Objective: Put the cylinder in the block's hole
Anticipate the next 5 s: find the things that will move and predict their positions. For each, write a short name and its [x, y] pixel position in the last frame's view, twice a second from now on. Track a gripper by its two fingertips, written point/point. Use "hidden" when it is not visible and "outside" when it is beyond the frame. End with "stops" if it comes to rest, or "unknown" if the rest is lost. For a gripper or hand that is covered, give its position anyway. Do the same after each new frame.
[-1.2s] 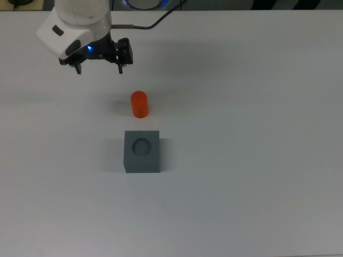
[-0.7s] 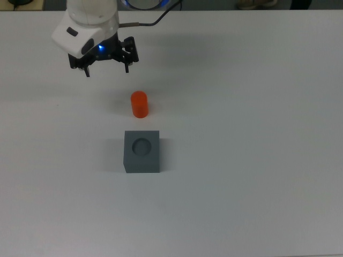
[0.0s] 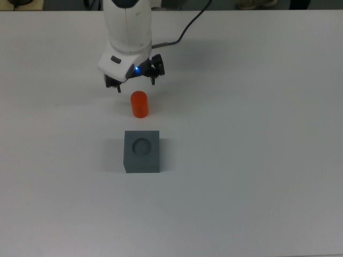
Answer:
orange cylinder: [139, 104] [140, 104] [141, 102] [133, 96] [131, 118] [135, 134] [138, 138] [140, 140] stops
gripper: [120, 89]/[152, 82] [127, 103]/[156, 95] [134, 104]/[150, 99] [122, 92]/[141, 88] [119, 115]/[140, 112] [124, 133]/[144, 129] [128, 134]/[147, 131] [125, 135]/[154, 130] [97, 90]/[134, 84] [83, 84]/[121, 80] [72, 70]/[111, 68]

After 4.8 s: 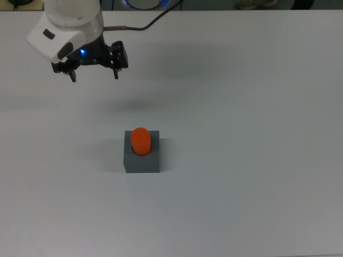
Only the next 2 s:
gripper: [77, 79]/[115, 76] [72, 67]/[111, 65] stops

